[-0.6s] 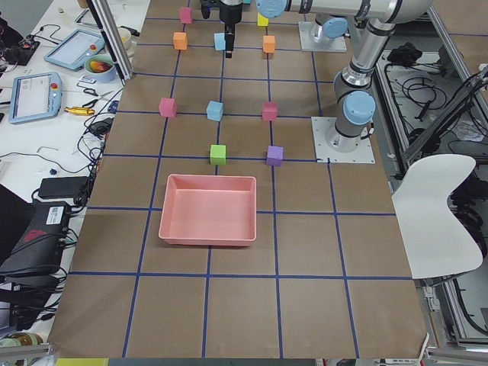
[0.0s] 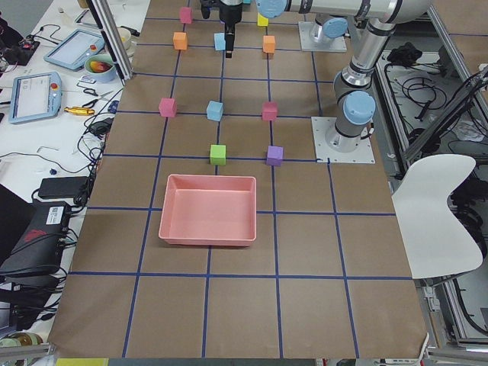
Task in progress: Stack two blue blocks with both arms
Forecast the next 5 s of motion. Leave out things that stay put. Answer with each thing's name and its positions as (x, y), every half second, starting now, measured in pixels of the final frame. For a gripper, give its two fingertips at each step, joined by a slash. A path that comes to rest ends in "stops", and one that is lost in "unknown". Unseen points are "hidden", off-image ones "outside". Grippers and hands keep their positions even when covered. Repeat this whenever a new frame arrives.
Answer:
robot's left gripper: (228, 59)/(228, 45) (228, 59)/(228, 45) (228, 60)/(228, 45) (228, 60)/(228, 45) (228, 63)/(228, 49) (223, 73)/(227, 58) (207, 81)/(212, 67) (206, 98)/(211, 84) (211, 111)/(214, 97) (216, 117)/(219, 103) (216, 116)/(218, 107)
robot's right gripper: outside outside (232, 5)/outside (221, 19)/(222, 9) (219, 35)/(218, 25) (219, 42)/(218, 32) (220, 47)/(219, 37) (219, 46)/(219, 40) (205, 41)/(206, 35) (196, 60)/(198, 54) (197, 72)/(200, 66)

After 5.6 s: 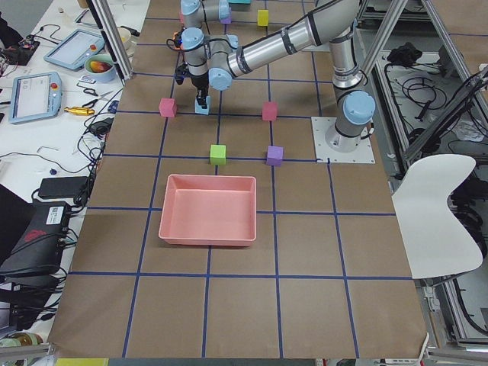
light blue block: (202, 105) (198, 99) (195, 86) (192, 72) (195, 64) (197, 61) stops
robot's left gripper: (205, 110)/(207, 102) (200, 103)/(202, 95) (200, 99)/(201, 91) (195, 78)/(196, 71) (197, 66)/(198, 60) (201, 66)/(202, 59) (202, 67)/(203, 61) (199, 65)/(201, 53) (196, 56)/(200, 43) (213, 58)/(217, 43) (218, 56)/(221, 42)
robot's right gripper: (199, 75)/(202, 69) (198, 76)/(202, 66) (196, 58)/(201, 47) (207, 19)/(211, 9) (222, 6)/outside outside outside outside stops

